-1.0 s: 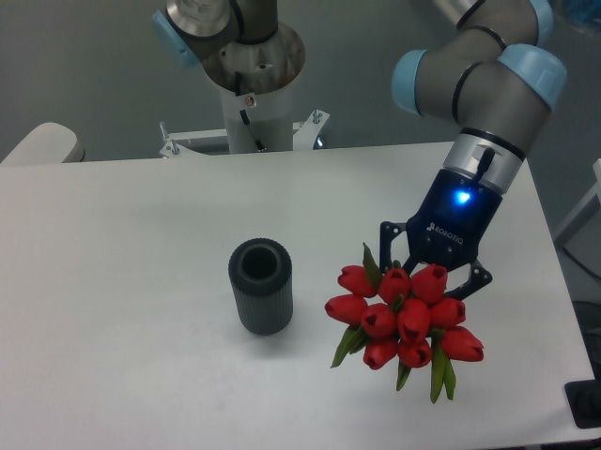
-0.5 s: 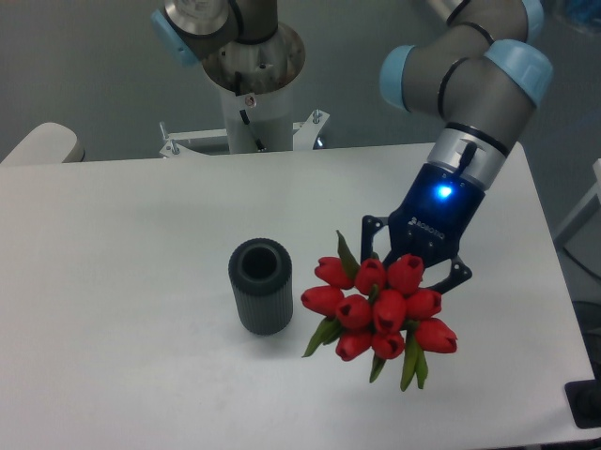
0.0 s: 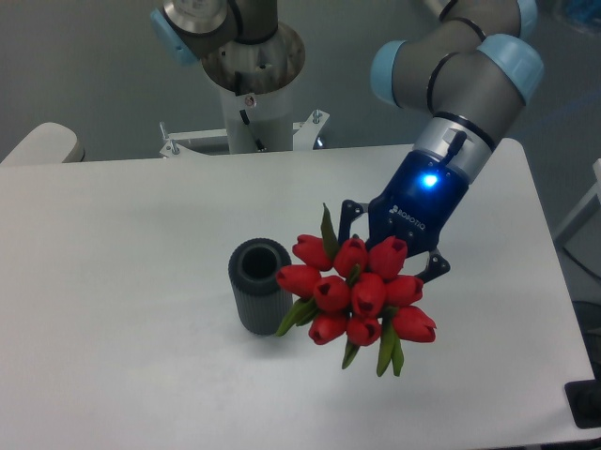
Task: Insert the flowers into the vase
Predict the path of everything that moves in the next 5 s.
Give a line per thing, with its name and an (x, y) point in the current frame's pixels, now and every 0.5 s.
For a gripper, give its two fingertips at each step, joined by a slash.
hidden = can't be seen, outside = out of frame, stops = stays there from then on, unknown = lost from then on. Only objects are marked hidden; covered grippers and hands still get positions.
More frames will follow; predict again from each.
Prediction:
red tulip bouquet: (356, 292) (328, 280) (276, 238) (239, 209) (226, 200) (223, 204) (222, 209) (226, 212) (232, 219) (241, 233) (256, 235)
gripper: (361, 313)/(338, 297) (330, 306)/(307, 288) (281, 276)/(260, 254) (240, 253)/(221, 231) (237, 248)/(219, 227) (236, 253)/(219, 233) (239, 255)/(222, 237) (242, 256)/(225, 238) (245, 262)/(229, 244) (260, 271)/(236, 246) (283, 276)/(242, 235)

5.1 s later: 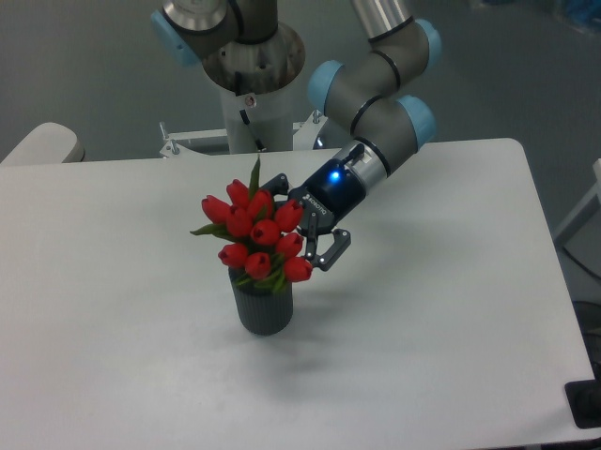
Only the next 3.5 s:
red tulip bouquet: (259, 234) (265, 234) (261, 242) (248, 260) stops
gripper: (284, 276)/(244, 235) (297, 273)/(254, 233) (290, 274)/(249, 234) (291, 277)/(250, 238) (340, 268)/(296, 236) (434, 260)/(383, 235) (520, 261)/(461, 235) (546, 267)/(492, 231)

